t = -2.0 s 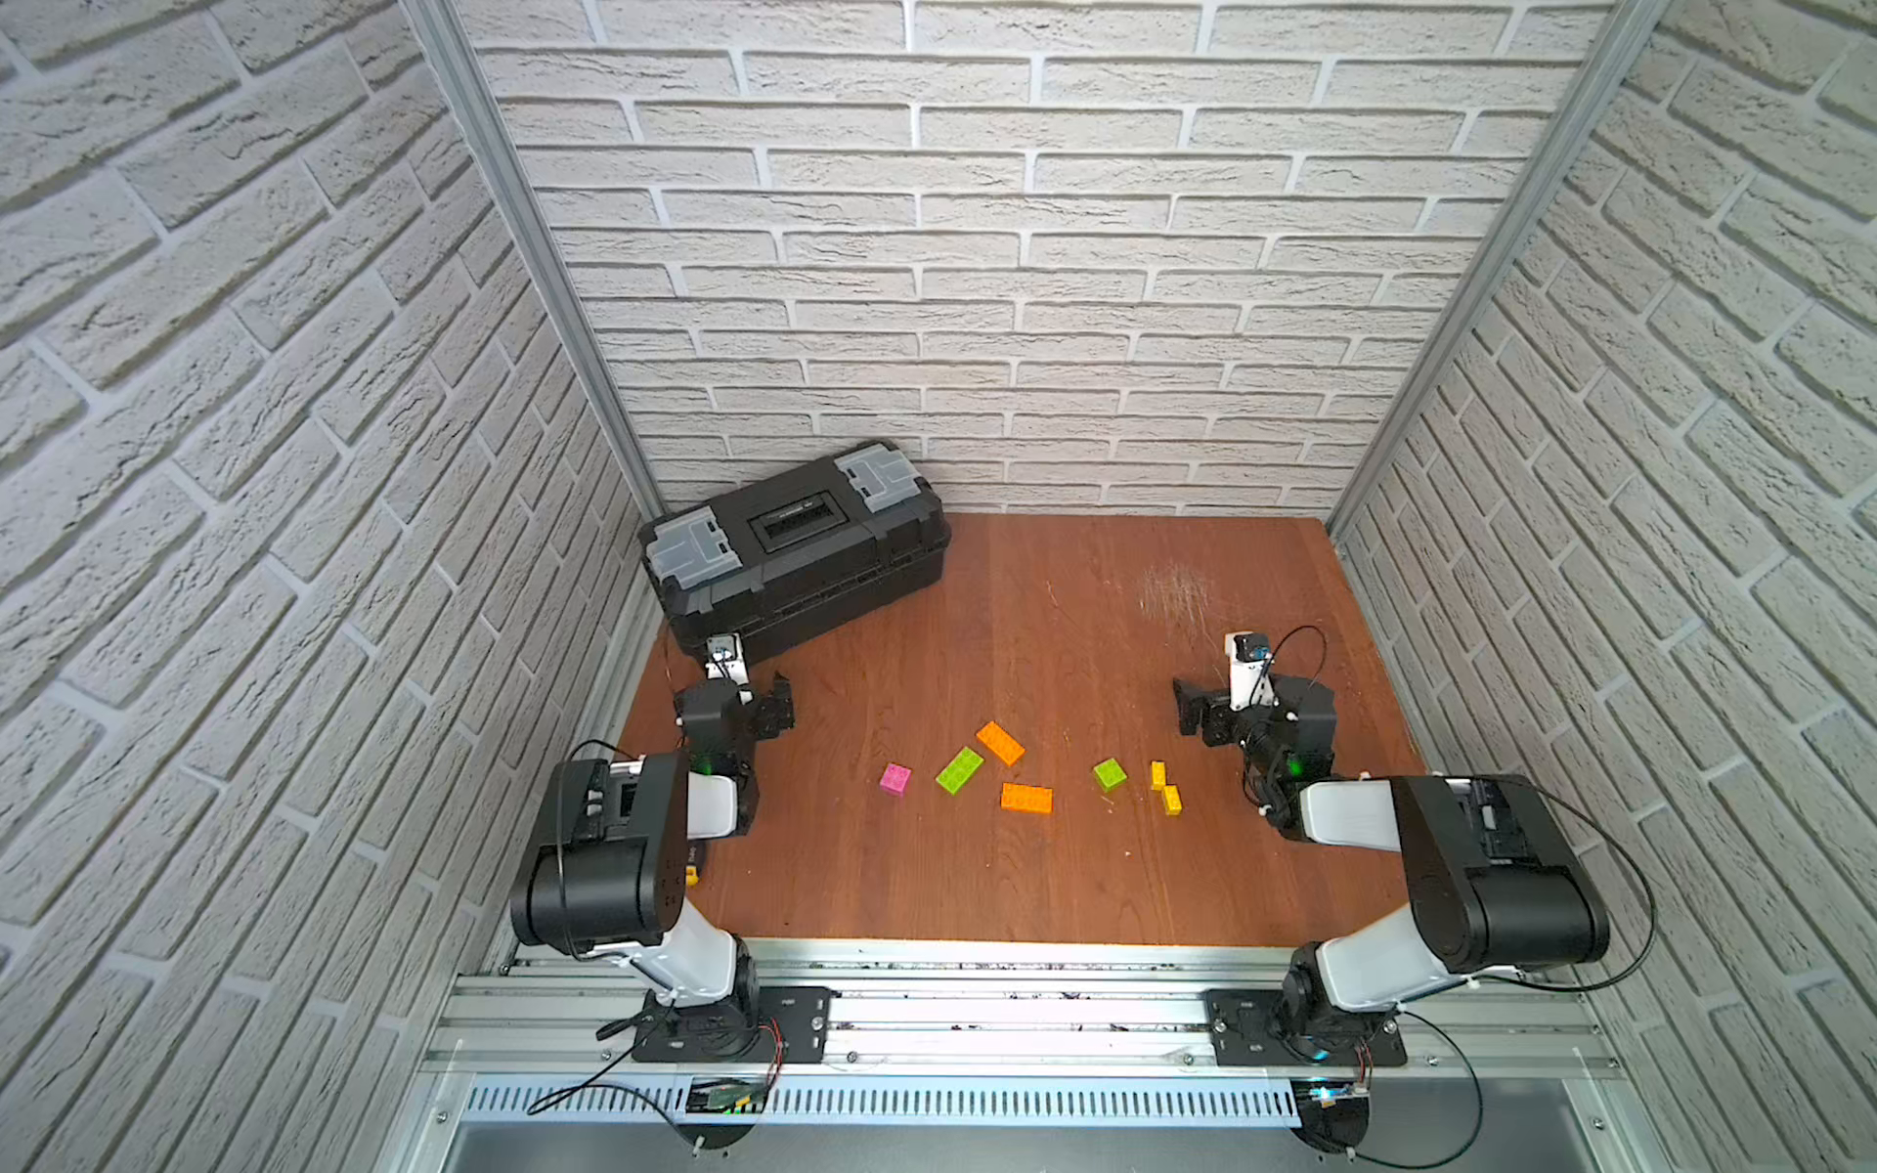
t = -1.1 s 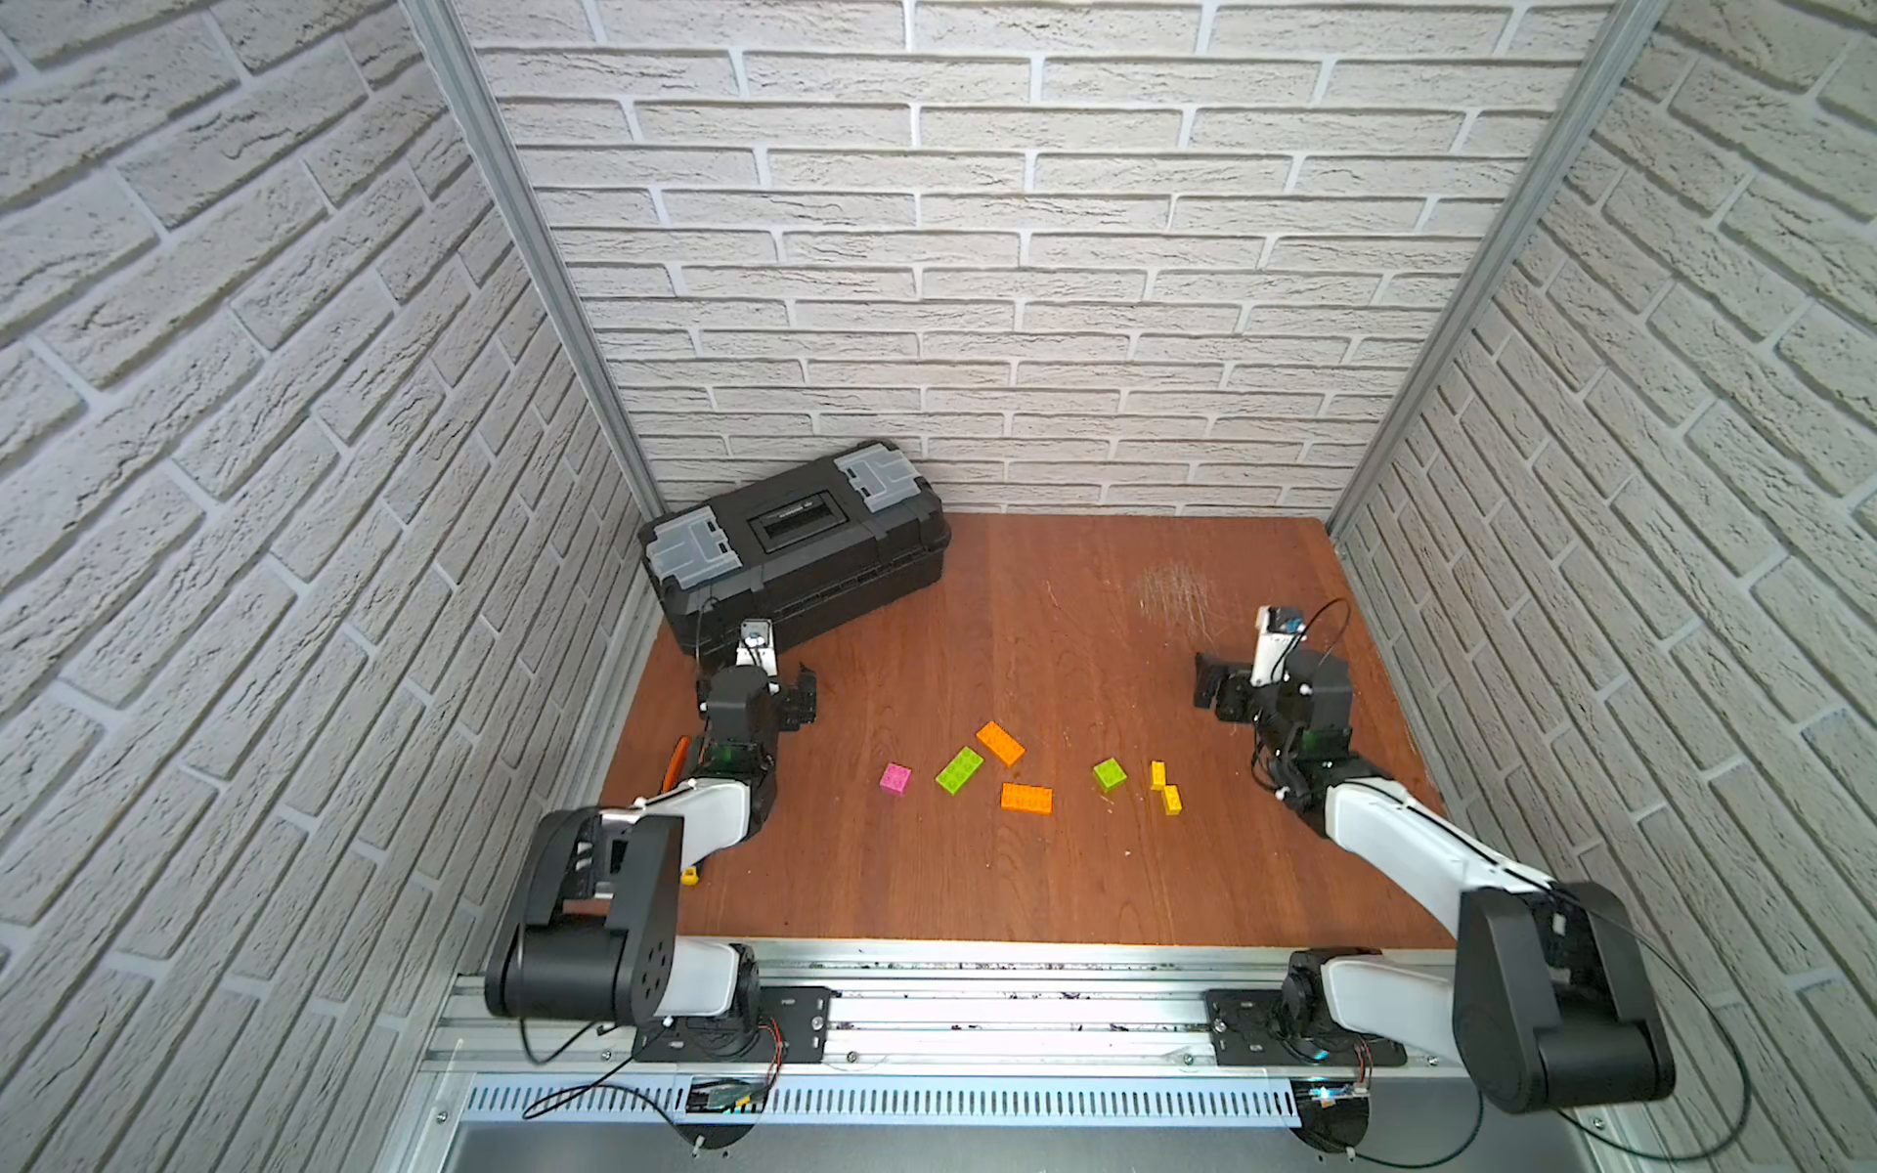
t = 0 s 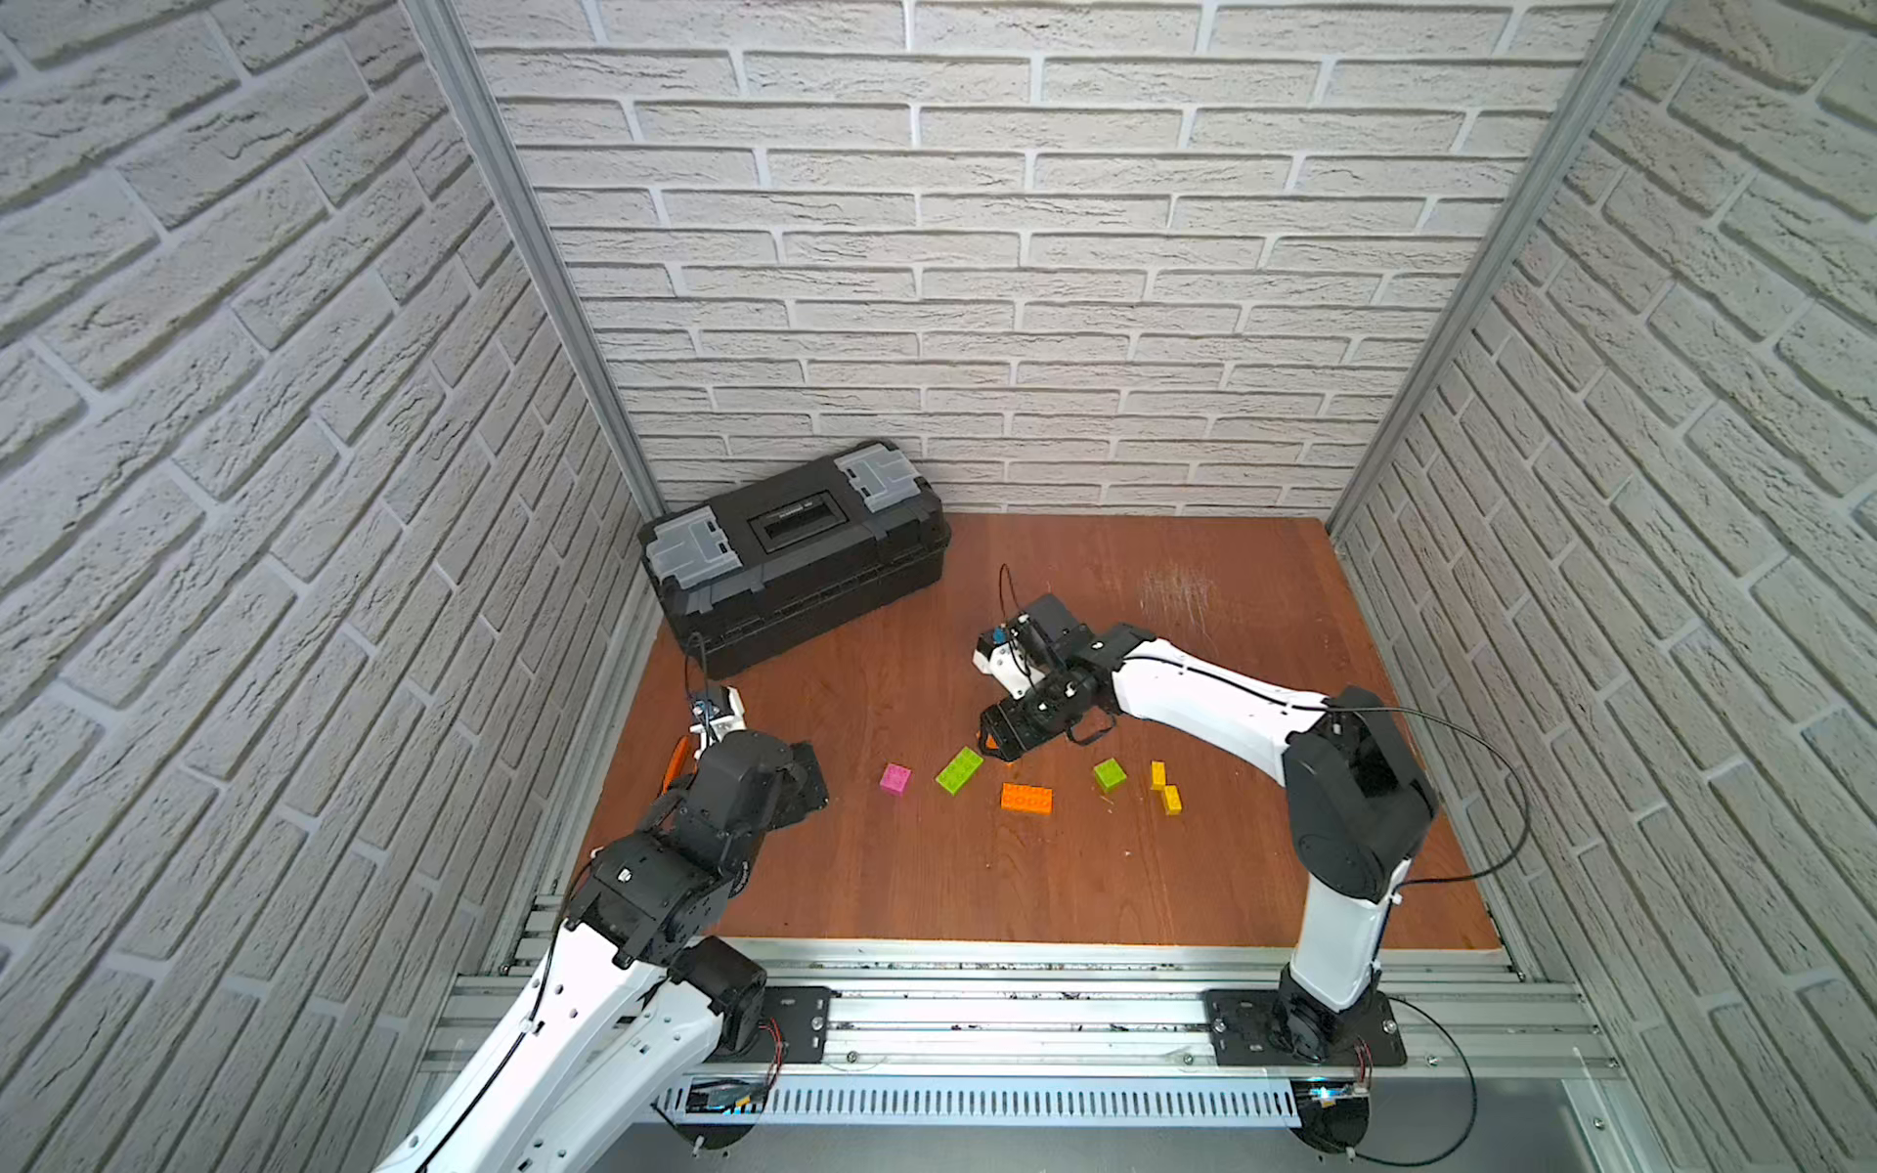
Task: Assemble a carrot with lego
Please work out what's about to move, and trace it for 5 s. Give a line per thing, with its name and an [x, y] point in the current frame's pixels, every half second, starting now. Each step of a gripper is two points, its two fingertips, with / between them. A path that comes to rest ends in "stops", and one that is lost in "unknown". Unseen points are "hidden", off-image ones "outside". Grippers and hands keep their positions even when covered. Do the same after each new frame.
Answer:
robot's left gripper: [726, 775]/[809, 749] [765, 807]/[842, 774] [762, 796]/[837, 757] [764, 801]/[838, 765] [754, 809]/[825, 771] [754, 816]/[825, 777] [757, 822]/[829, 782] [763, 823]/[833, 780] [768, 828]/[836, 784] stops
robot's right gripper: [983, 748]/[1020, 726] [961, 757]/[1000, 738] [920, 760]/[967, 764] [934, 761]/[982, 772] [937, 770]/[983, 781] [939, 769]/[977, 778] [948, 772]/[977, 778] [955, 771]/[987, 772] [955, 766]/[984, 765] stops

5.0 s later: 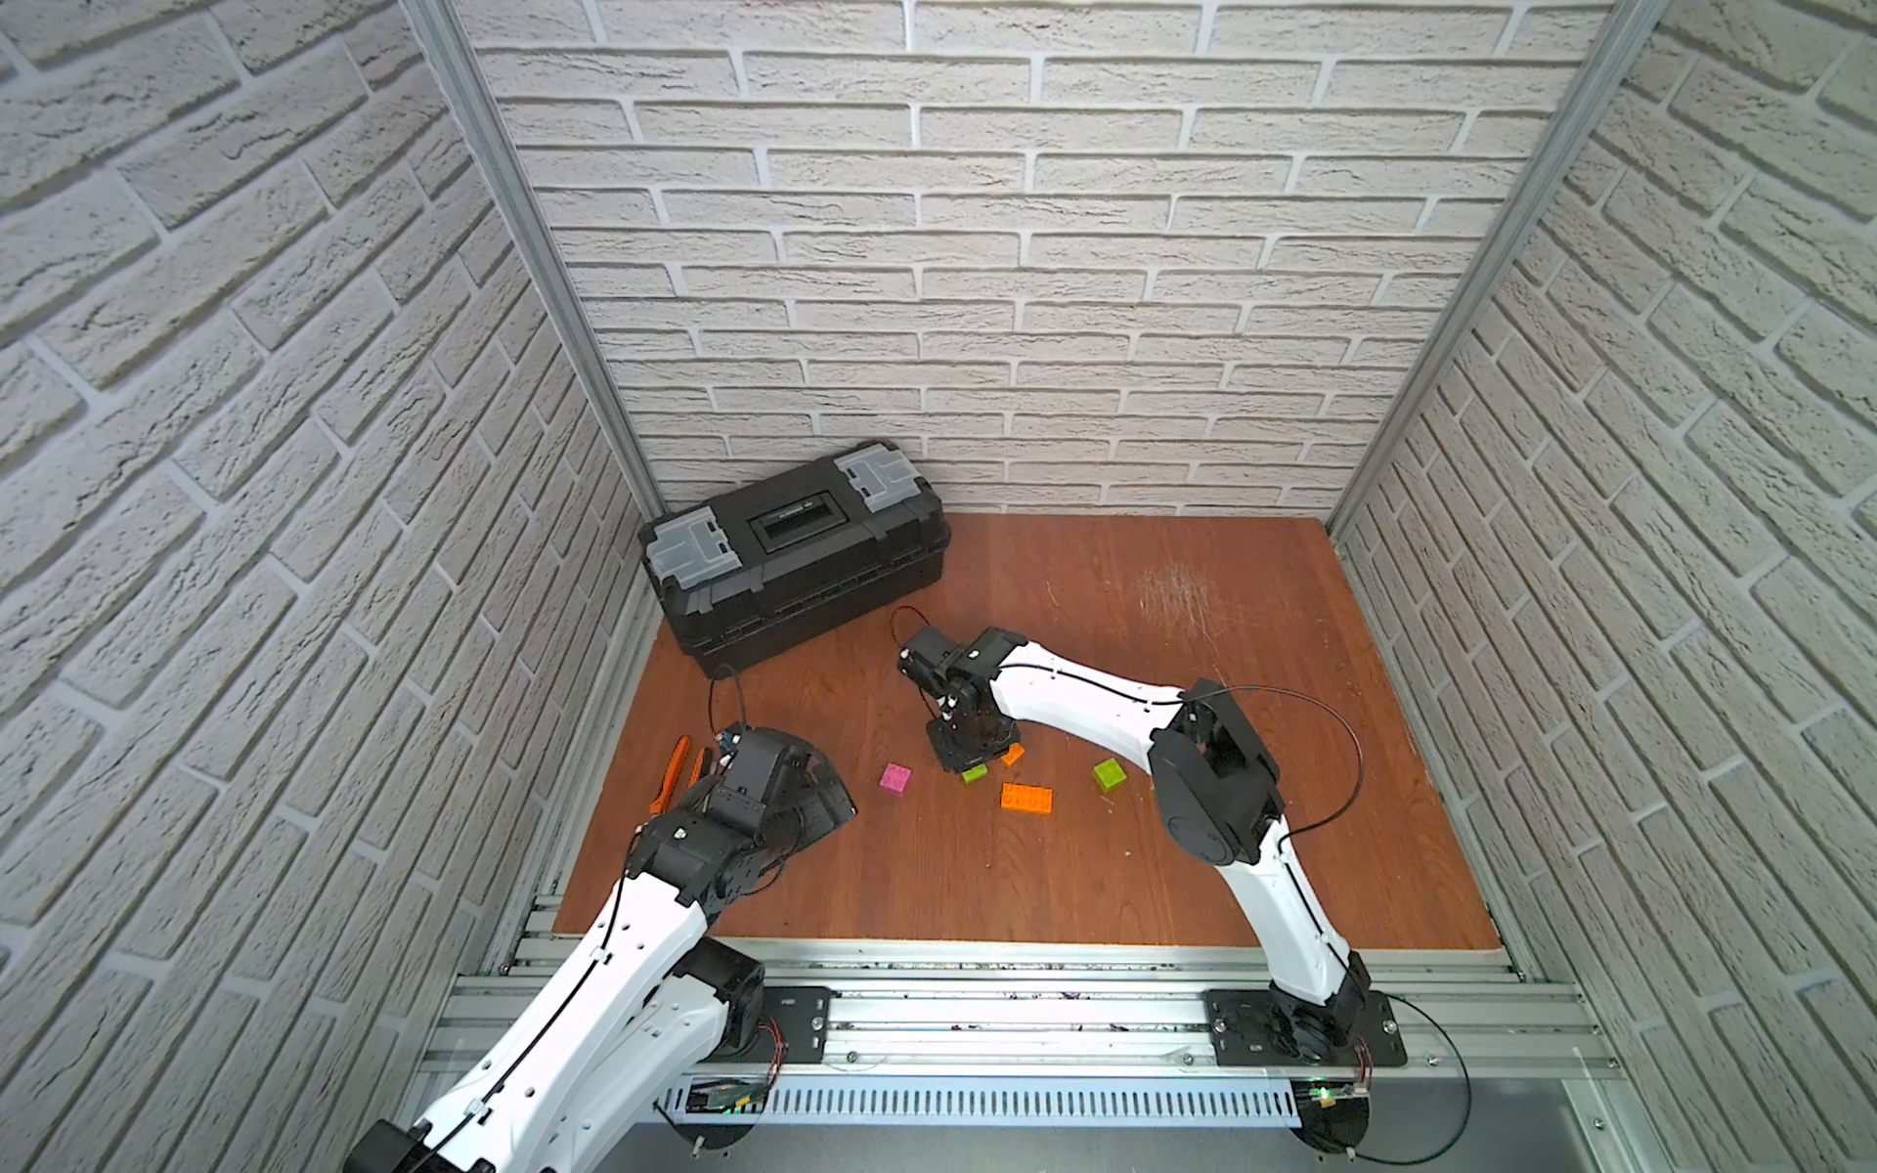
long green lego brick: [968, 760] [912, 748] [889, 777] stops
robot's left gripper: [775, 833]/[842, 789] [746, 820]/[803, 769] [731, 830]/[784, 774] [731, 837]/[786, 781] [735, 848]/[791, 792] [737, 850]/[794, 795] stops
robot's right gripper: [959, 761]/[978, 753] [913, 754]/[925, 738] [894, 788]/[901, 768] [891, 779]/[897, 759] [896, 782]/[902, 763] stops

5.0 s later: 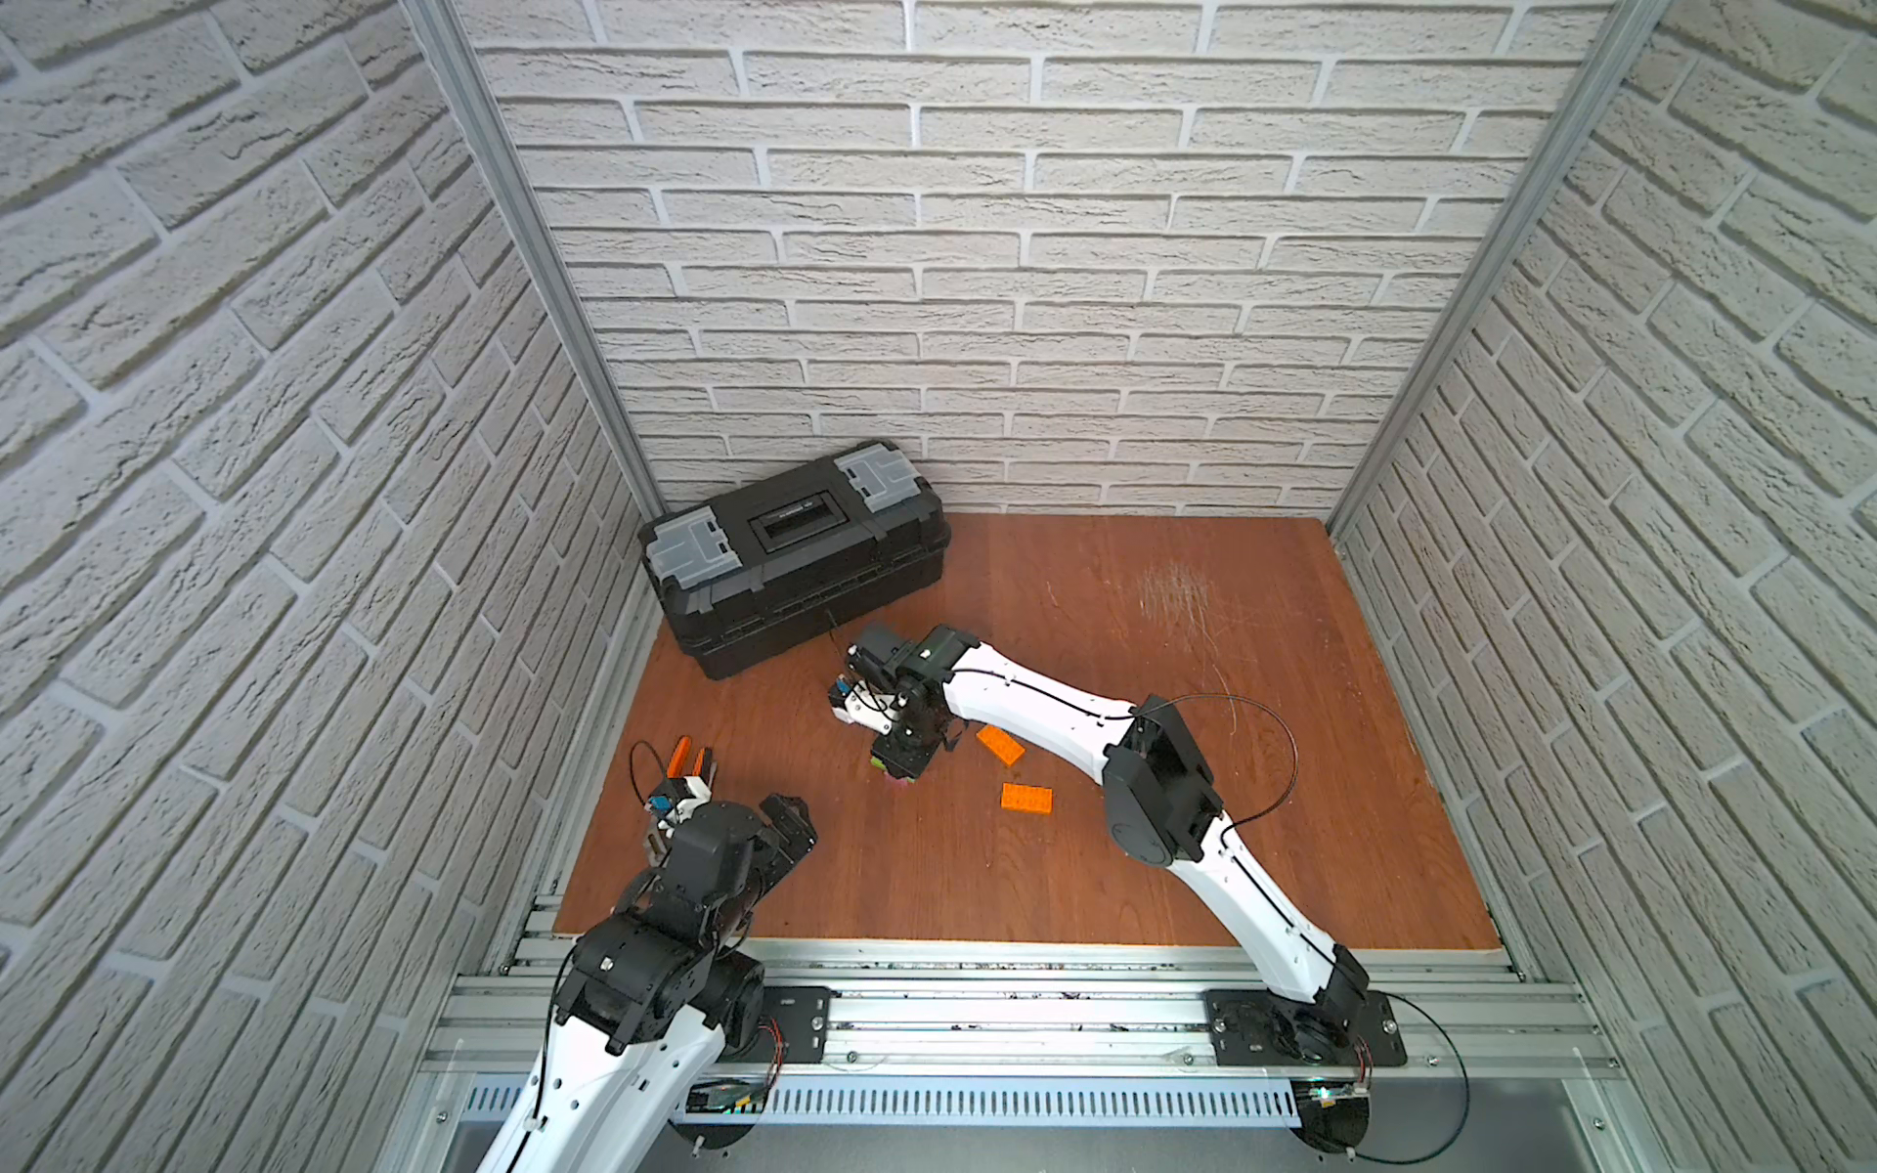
robot's left gripper: [746, 860]/[802, 805] [746, 860]/[802, 806] [749, 857]/[807, 803] [749, 857]/[807, 804] [749, 857]/[807, 804] [749, 857]/[807, 804] [748, 857]/[809, 806] [753, 838]/[820, 796] [765, 828]/[834, 788] stops
robot's right gripper: [901, 769]/[911, 752] [904, 770]/[914, 754] [911, 773]/[919, 755] [916, 776]/[923, 758] [919, 778]/[928, 761] [922, 792]/[939, 768] [934, 781]/[958, 754] [1017, 786]/[1036, 757] [1026, 807]/[1045, 778] [1016, 807]/[1035, 781] [1020, 796]/[1030, 783]

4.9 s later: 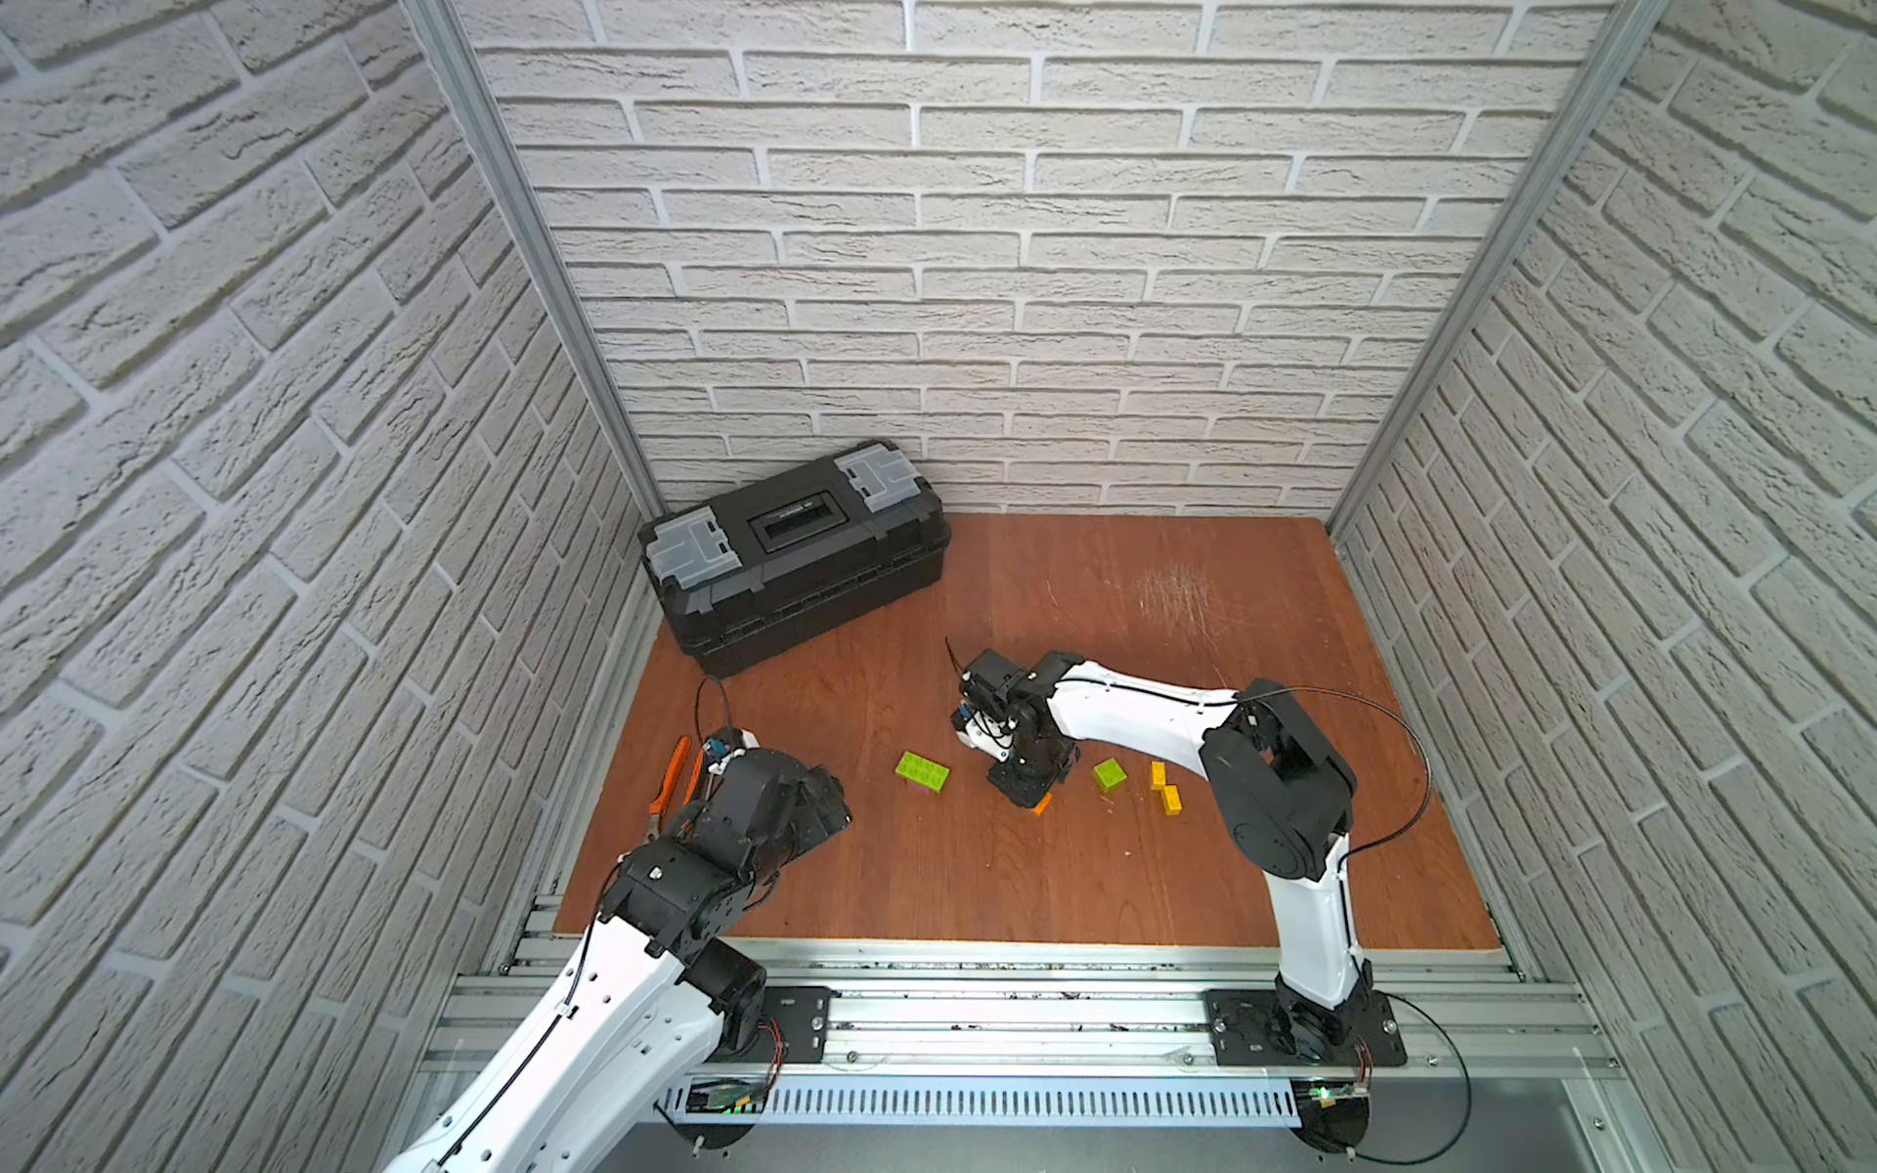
long orange lego brick: [1027, 795] [1015, 774] [938, 763] [927, 766] stops
robot's right gripper: [1019, 799]/[1031, 783] [1009, 775]/[1021, 761] [933, 761]/[944, 744] [924, 771]/[933, 754] [925, 777]/[933, 760] [917, 774]/[926, 757] [917, 775]/[926, 758] [919, 773]/[928, 756] [919, 774]/[928, 757] [921, 783]/[936, 757] [913, 791]/[941, 750]

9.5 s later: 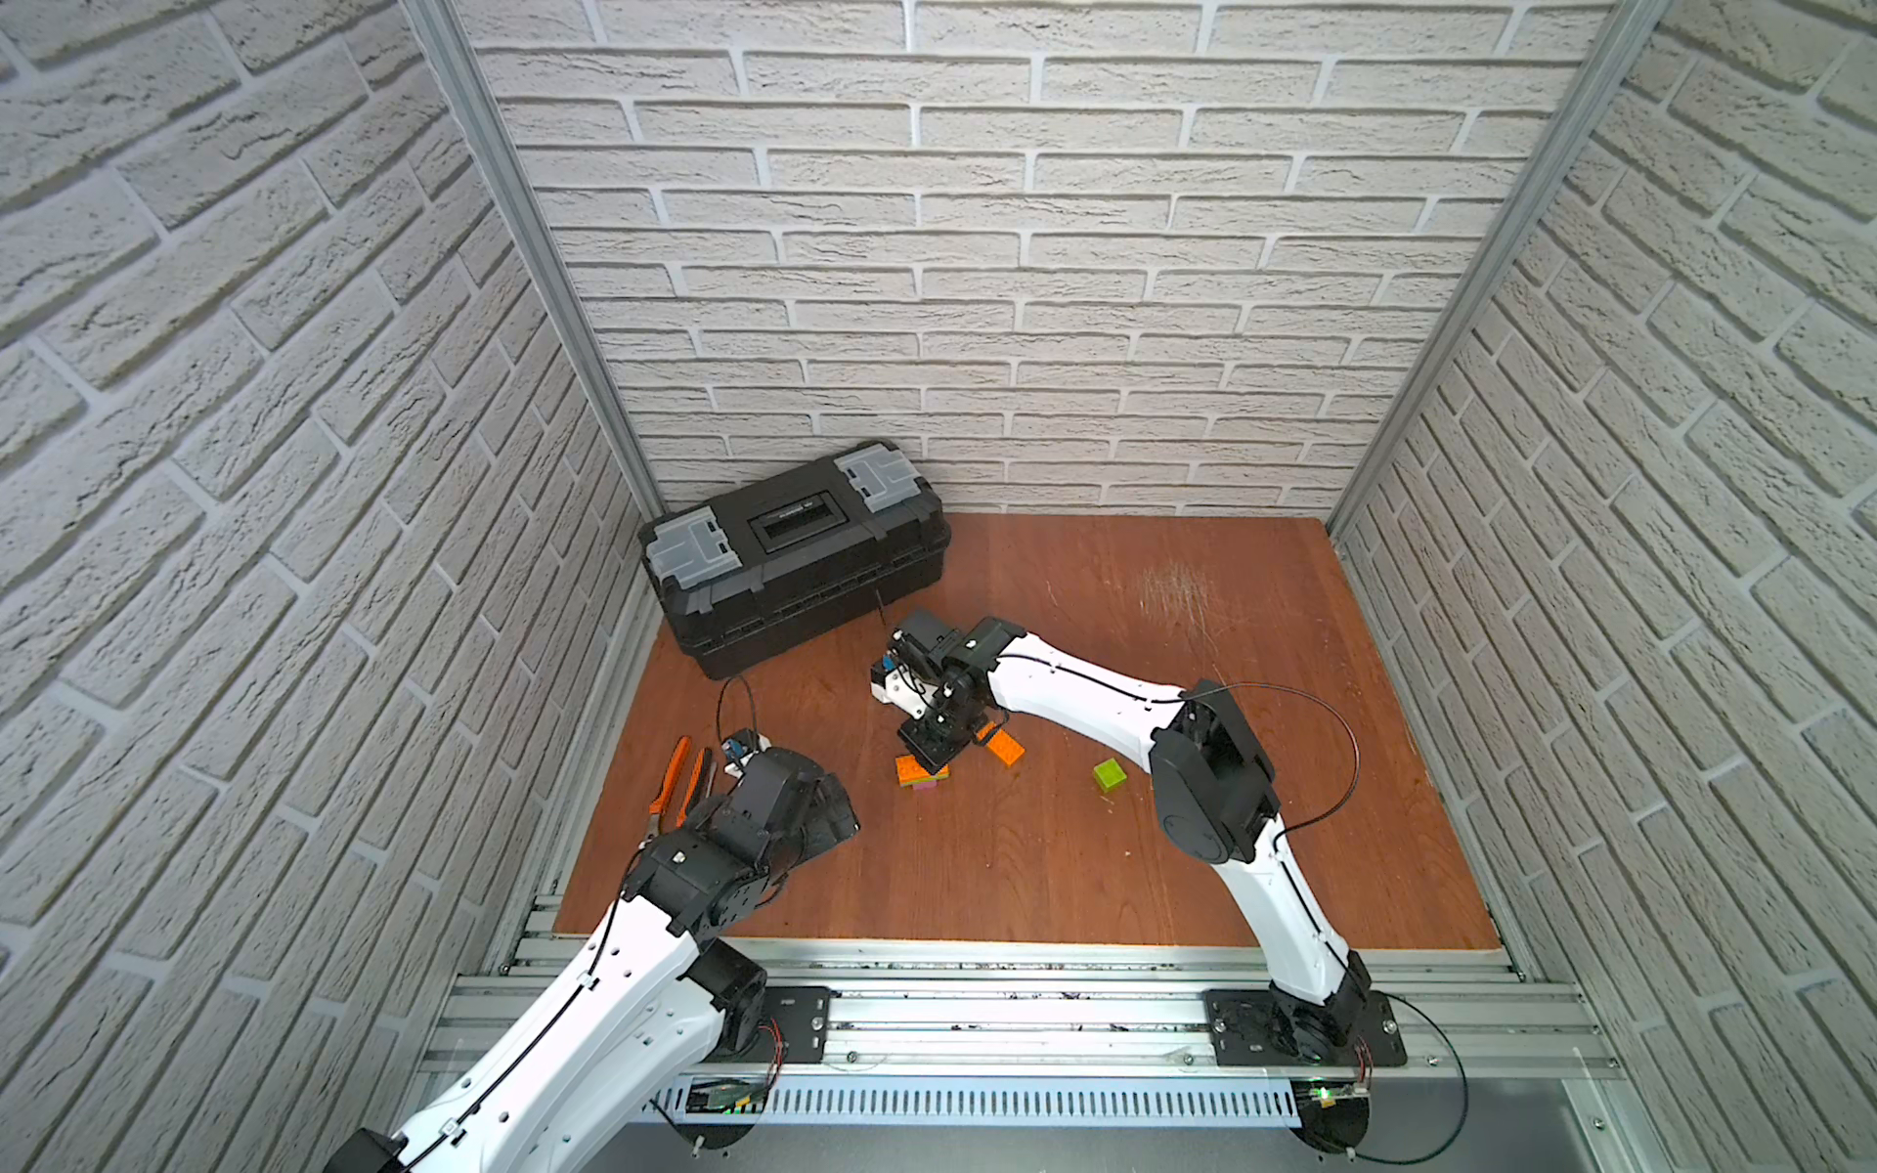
robot's left gripper: [775, 835]/[846, 798] [775, 835]/[846, 798] [775, 832]/[846, 796] [785, 820]/[856, 786] [819, 792]/[891, 764] [829, 791]/[901, 765] [832, 792]/[904, 767] [832, 797]/[904, 771] [832, 801]/[904, 775] [832, 814]/[899, 780] [798, 828]/[855, 779]
robot's right gripper: [925, 765]/[925, 764] [915, 766]/[924, 759] [928, 765]/[946, 754] [986, 701]/[1024, 680] [1067, 772]/[1127, 744] [1079, 781]/[1131, 757] [1092, 781]/[1127, 766] [1098, 779]/[1121, 769] [1087, 755]/[1107, 748] [965, 725]/[982, 713] [927, 743]/[943, 730]

